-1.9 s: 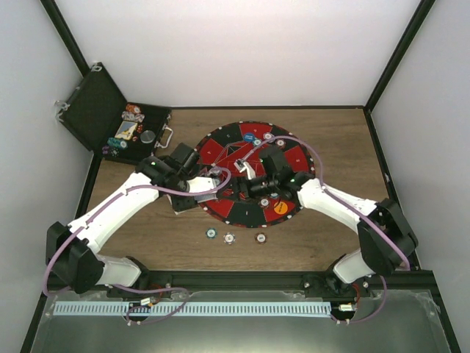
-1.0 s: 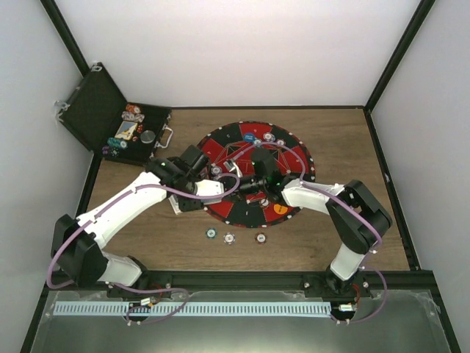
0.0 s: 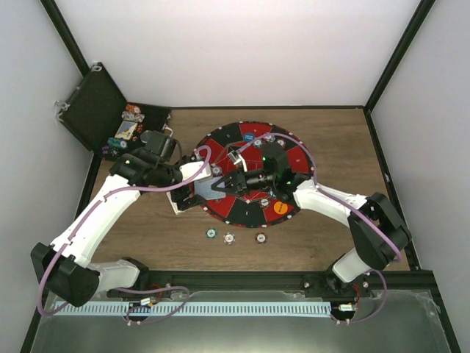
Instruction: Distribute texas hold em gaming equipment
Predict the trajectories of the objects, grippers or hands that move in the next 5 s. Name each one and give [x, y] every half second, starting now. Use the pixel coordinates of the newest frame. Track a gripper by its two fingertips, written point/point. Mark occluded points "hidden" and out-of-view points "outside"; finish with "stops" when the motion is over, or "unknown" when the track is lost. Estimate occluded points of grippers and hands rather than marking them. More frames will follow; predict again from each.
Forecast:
robot's left gripper: [200, 173]/[206, 202] [205, 172]/[208, 202] [210, 175]/[212, 204] [210, 180]/[212, 204] [209, 183]/[211, 203] [208, 182]/[210, 202] [205, 184]/[207, 204] stops
robot's right gripper: [213, 188]/[214, 189] [214, 190]/[215, 191] [212, 191]/[214, 192] [211, 192]/[212, 193] [210, 192]/[211, 194] [208, 191]/[211, 194] [205, 192]/[211, 197] [204, 196]/[211, 200] [207, 195]/[215, 198] [211, 192]/[218, 195] [206, 188]/[214, 192]

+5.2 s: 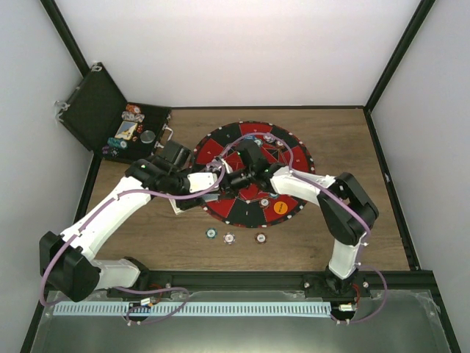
deck of blue-backed cards: [206, 191] [206, 192] [206, 192] [206, 192] [204, 193] [195, 193] [191, 196] [191, 197] [192, 195] stops
blue-backed playing card: [209, 190] [213, 190] [215, 189] [215, 189] [218, 184] [228, 163] [199, 163] stops
robot's left gripper: [202, 184]/[205, 203] [201, 184]/[204, 203] [201, 184]/[204, 203] [200, 186]/[203, 205] [197, 186]/[200, 204] [186, 187]/[190, 205] [182, 190]/[186, 209] [183, 192]/[186, 210] [184, 191]/[188, 210] [186, 188]/[190, 206] [187, 187]/[191, 205]
robot's right gripper: [200, 191]/[207, 196] [208, 188]/[214, 192] [214, 185]/[220, 188] [218, 184]/[220, 185] [224, 180]/[225, 180] [237, 158]/[237, 158] [203, 158]/[203, 158] [204, 164]/[207, 165] [202, 147]/[214, 149] [213, 181]/[224, 187] [197, 186]/[207, 190]

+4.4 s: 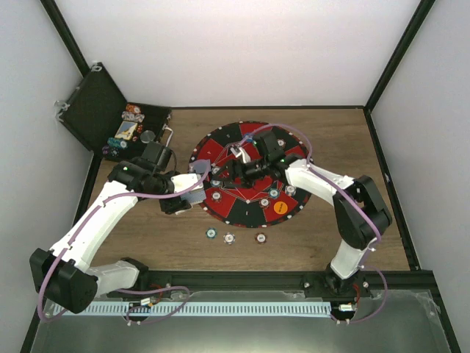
blue-backed playing card: [193, 194] [194, 192] [196, 191] [198, 190] [202, 188] [208, 186] [221, 172] [240, 144] [250, 132] stops
robot's right gripper: [213, 179]/[224, 184] [200, 186]/[209, 190] [191, 191]/[200, 196] [190, 191]/[199, 195] [197, 188]/[204, 192] [203, 186]/[208, 188] [214, 179]/[214, 179] [246, 130]/[246, 131] [249, 130]/[249, 130] [252, 127]/[261, 132] [252, 112]/[271, 119]

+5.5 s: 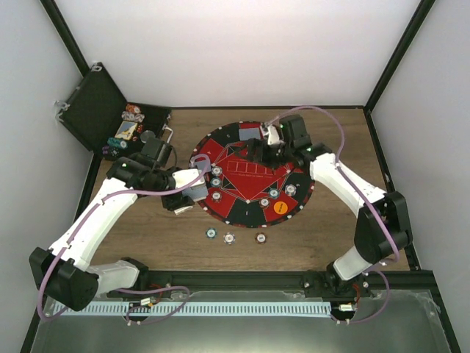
red-suited playing card: [195, 190] [195, 190] [195, 190] [197, 190] [204, 189] [196, 212] stops
blue-backed playing card: hidden hidden hidden hidden hidden [194, 192] [194, 192] [194, 192] [197, 191] [202, 189] [211, 187]
robot's right gripper: [235, 154]/[252, 160] [212, 175]/[226, 180] [196, 191]/[209, 196] [191, 191]/[203, 196] [201, 188]/[209, 192] [212, 187]/[212, 187] [210, 184]/[220, 188] [196, 191]/[207, 195] [192, 192]/[201, 197] [202, 189]/[206, 191] [209, 186]/[209, 186]

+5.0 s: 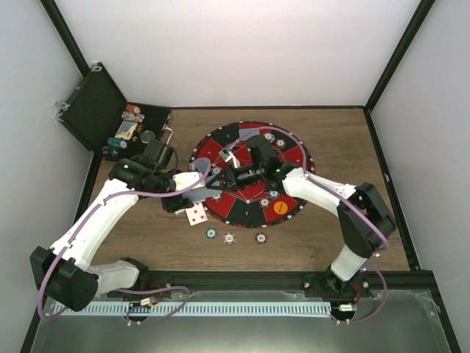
blue-backed playing card: [209, 187] [237, 186] [252, 191] [257, 197] stops
robot's right gripper: [208, 186]/[208, 186] [241, 180]/[241, 180] [254, 191]/[254, 192] [259, 195]/[261, 195] [258, 183]/[273, 187] [241, 170]/[260, 174] [225, 168]/[241, 174] [212, 176]/[226, 182] [193, 189]/[207, 195] [185, 189]/[196, 194] [185, 190]/[195, 193]

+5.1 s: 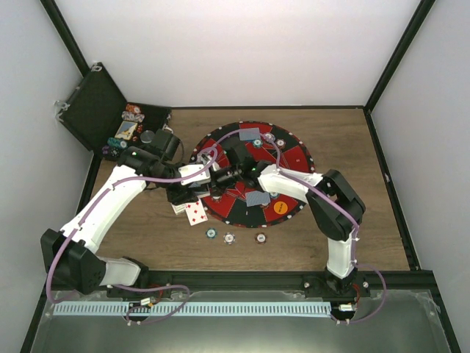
blue-backed playing card: [200, 187] [202, 186] [204, 186] [206, 186] [209, 185] [216, 180] [222, 170] [210, 165] [200, 163] stops
robot's left gripper: [194, 182]/[197, 199] [194, 182]/[197, 200] [193, 183]/[196, 200] [191, 185]/[195, 202] [189, 186]/[193, 203] stops
robot's right gripper: [186, 189]/[195, 193] [189, 188]/[199, 192] [193, 189]/[201, 192] [196, 189]/[204, 191] [201, 188]/[208, 189] [209, 186]/[210, 186] [219, 172]/[219, 172] [203, 164]/[204, 164] [199, 161]/[206, 163] [202, 146]/[212, 148] [212, 161]/[228, 164]

